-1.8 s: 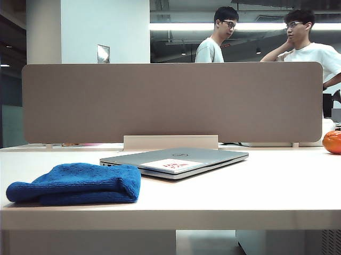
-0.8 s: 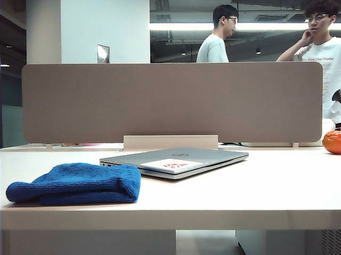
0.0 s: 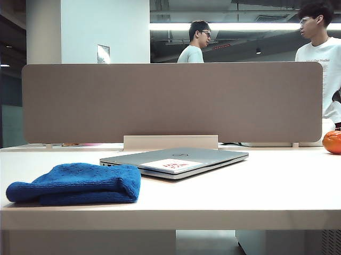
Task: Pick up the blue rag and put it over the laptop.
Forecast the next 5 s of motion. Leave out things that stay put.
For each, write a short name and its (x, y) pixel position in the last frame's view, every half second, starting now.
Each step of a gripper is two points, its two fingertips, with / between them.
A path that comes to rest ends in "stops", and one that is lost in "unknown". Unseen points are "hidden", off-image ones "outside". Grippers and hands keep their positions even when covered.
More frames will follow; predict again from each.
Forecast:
robot's left gripper: outside outside outside outside outside (13, 97)/(14, 97) (63, 134)/(64, 134) (52, 157)/(68, 149) (41, 166)/(58, 161) (9, 186)/(32, 180) (5, 197)/(29, 191)

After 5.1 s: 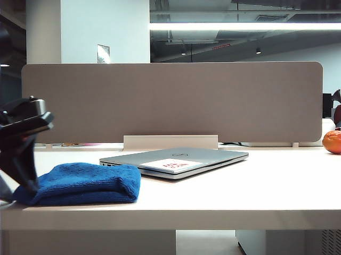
blue rag: (82, 185) (93, 183) (104, 161) (116, 126) (136, 108) (157, 101) (172, 119) (171, 142) (172, 145) (175, 149) (175, 149)
robot's left gripper: (11, 203)/(35, 196) (45, 188)/(47, 188) (102, 115)/(103, 114) (117, 48)/(118, 47) (130, 29)/(131, 29) (151, 31)/(151, 31) (170, 68)/(170, 68) (164, 121)/(168, 119) (153, 139)/(166, 133) (137, 123)/(154, 115) (135, 124)/(136, 124)

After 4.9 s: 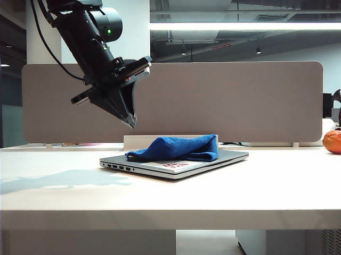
robot's left gripper: (136, 127)/(136, 127) (113, 76)/(113, 76) (65, 50)/(65, 50) (32, 39)/(32, 39) (8, 8)/(9, 8) outside outside outside outside outside outside

